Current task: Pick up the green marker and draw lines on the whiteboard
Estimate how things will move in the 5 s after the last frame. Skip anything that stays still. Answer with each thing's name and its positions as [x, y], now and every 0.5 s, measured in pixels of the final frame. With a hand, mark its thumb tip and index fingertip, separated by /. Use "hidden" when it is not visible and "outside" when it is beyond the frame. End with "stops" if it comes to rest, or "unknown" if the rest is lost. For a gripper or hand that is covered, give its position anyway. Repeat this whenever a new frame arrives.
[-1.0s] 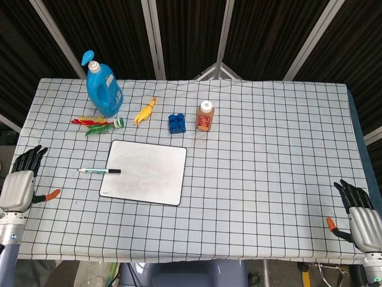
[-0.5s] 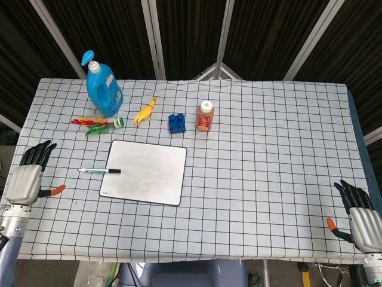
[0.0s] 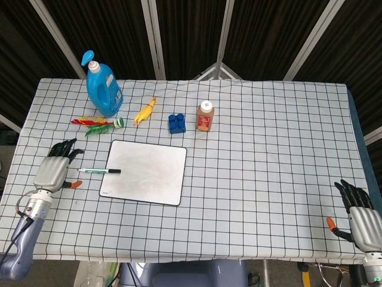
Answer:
green marker with black cap: [99, 171] [99, 171] [99, 171] [99, 171] [99, 169] [120, 161] [148, 159] [164, 163] [165, 165] [163, 166] [156, 161]
left robot hand: [82, 182]/[84, 152] [93, 177]/[94, 162] [98, 175]/[100, 165] [100, 174]/[102, 167] [101, 172]/[102, 167] [122, 164]/[121, 158] [148, 163]/[147, 157] [164, 166]/[164, 160] [165, 168]/[165, 161] [164, 168]/[164, 162] [157, 164]/[156, 158]

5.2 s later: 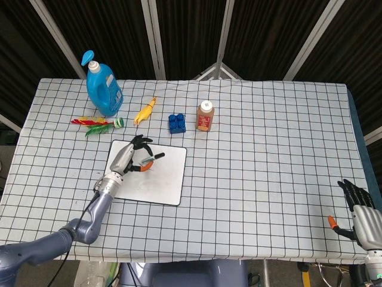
green marker with black cap: [152, 158] [151, 153] [160, 163] [165, 167] [161, 168] [153, 170] [144, 169] [130, 165] [98, 166] [91, 172] [100, 175]
left robot hand: [152, 161]/[152, 155] [151, 157]/[150, 151] [161, 167]/[160, 161] [165, 170]/[165, 164] [161, 171]/[161, 165] [153, 173]/[152, 167] [144, 172]/[143, 166] [131, 169]/[130, 162] [101, 169]/[101, 163] [95, 175]/[94, 169] [93, 182]/[92, 154]

